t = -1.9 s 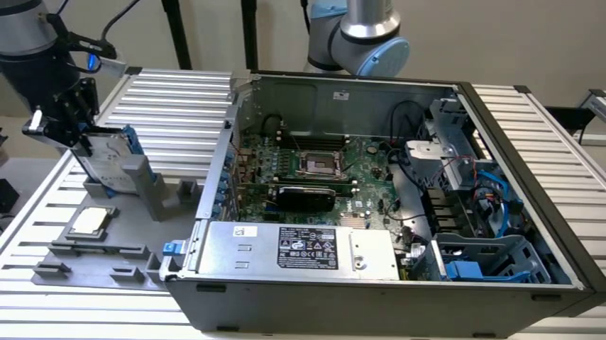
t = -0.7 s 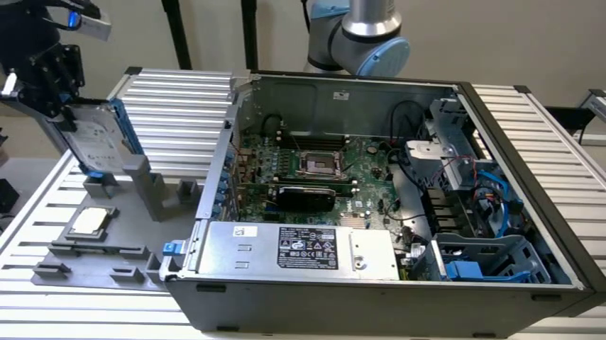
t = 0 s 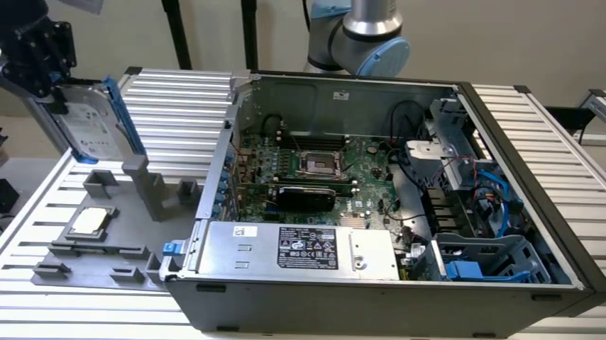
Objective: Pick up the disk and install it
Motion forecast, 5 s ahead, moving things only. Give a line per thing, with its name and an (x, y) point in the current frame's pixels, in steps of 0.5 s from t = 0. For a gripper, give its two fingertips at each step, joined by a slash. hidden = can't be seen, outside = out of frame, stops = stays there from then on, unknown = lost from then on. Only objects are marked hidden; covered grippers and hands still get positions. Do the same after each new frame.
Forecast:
hard disk in blue caddy: (105, 124) (106, 111) (110, 98) (120, 87) (131, 76) (141, 64) (154, 54) (170, 46) (186, 38) (205, 41) (223, 43)
gripper: (71, 101)/(63, 111) (74, 89)/(66, 99) (85, 78)/(77, 87) (96, 66)/(88, 76) (107, 54)/(99, 64) (118, 41)/(110, 51) (129, 27)/(122, 37) (143, 14)/(136, 24) (160, 8)/(153, 18) (179, 11)/(173, 21) (199, 15)/(194, 25)

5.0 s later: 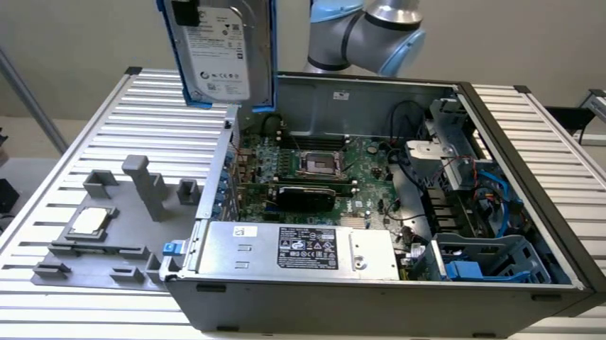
hard disk in blue caddy: (223, 43) (237, 49) (249, 55) (260, 62) (280, 70) (301, 78) (324, 87) (351, 95) (381, 105) (409, 114) (434, 124)
gripper: (199, 15)/(194, 25) (217, 20)/(212, 31) (228, 27)/(224, 39) (237, 36)/(233, 48) (255, 44)/(252, 57) (275, 52)/(273, 66) (298, 61)/(297, 75) (322, 68)/(323, 83) (346, 76)/(348, 91) (376, 85)/(379, 101) (400, 94)/(405, 110)

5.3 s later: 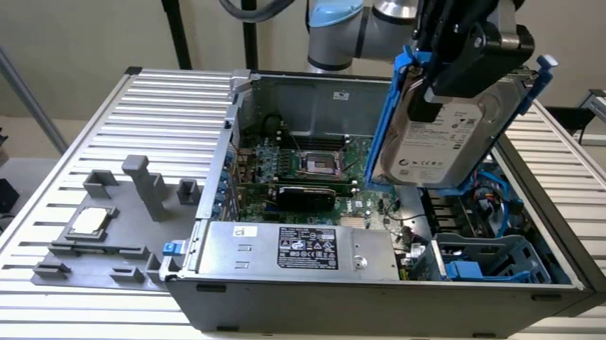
hard disk in blue caddy: (449, 130) (468, 142) (488, 153) (507, 165) (527, 176) (536, 181) (539, 183) (539, 183) (536, 185) (533, 187) (529, 191)
gripper: (415, 100)/(421, 116) (440, 111)/(447, 129) (462, 125)/(470, 143) (485, 138)/(495, 157) (509, 149)/(520, 168) (527, 156)/(539, 176) (528, 156)/(539, 176) (528, 156)/(539, 176) (528, 156)/(539, 176) (521, 158)/(533, 178) (517, 164)/(529, 184)

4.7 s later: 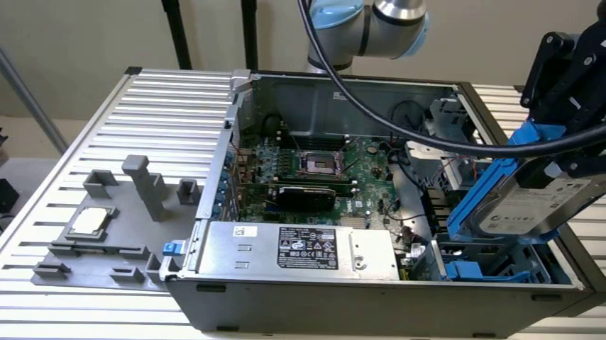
hard disk in blue caddy: (532, 188) (527, 193) (523, 198) (520, 202) (519, 204) (518, 206) (517, 208) (515, 210) (514, 212) stops
gripper: (520, 160)/(531, 180) (516, 167)/(528, 187) (515, 172)/(527, 192) (513, 176)/(524, 196) (510, 179)/(522, 200) (510, 182)/(521, 202) (512, 183)/(523, 203) (511, 185)/(522, 206) (509, 187)/(520, 208) (507, 190)/(518, 210) (505, 192)/(516, 212)

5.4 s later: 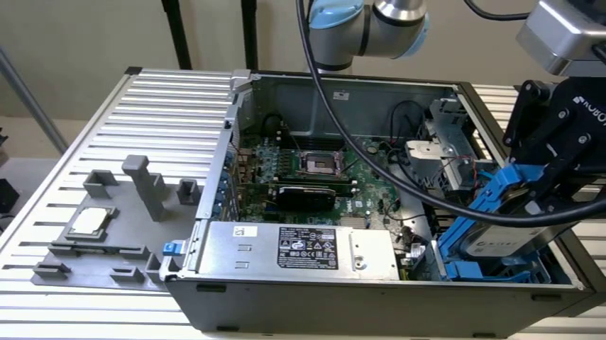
hard disk in blue caddy: (509, 216) (508, 216) (507, 216) (503, 220) (499, 224) (495, 229) (490, 233) (486, 238) (482, 242) (480, 246) (478, 247)
gripper: (504, 193)/(514, 213) (502, 193)/(513, 213) (500, 192)/(511, 212) (497, 195)/(508, 215) (494, 200)/(504, 219) (490, 204)/(500, 224) (486, 209)/(495, 229) (482, 214)/(491, 233) (478, 218)/(487, 237) (475, 222)/(484, 241) (474, 224)/(482, 243)

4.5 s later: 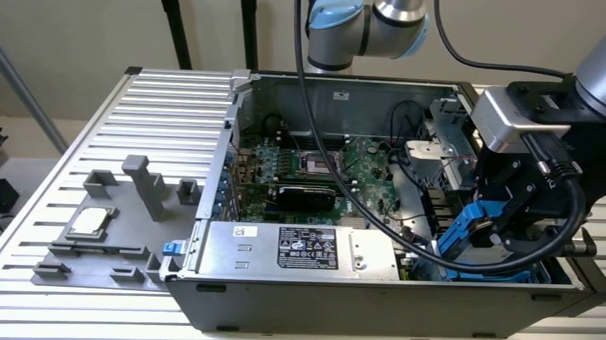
hard disk in blue caddy: (480, 246) (478, 247) (477, 249) (476, 251) (469, 260) (462, 269) stops
gripper: (475, 222)/(484, 241) (474, 224)/(482, 243) (472, 225)/(481, 245) (471, 222)/(482, 247) (474, 219)/(485, 244) (479, 212)/(491, 237) (487, 208)/(500, 234) (491, 207)/(504, 232) stops

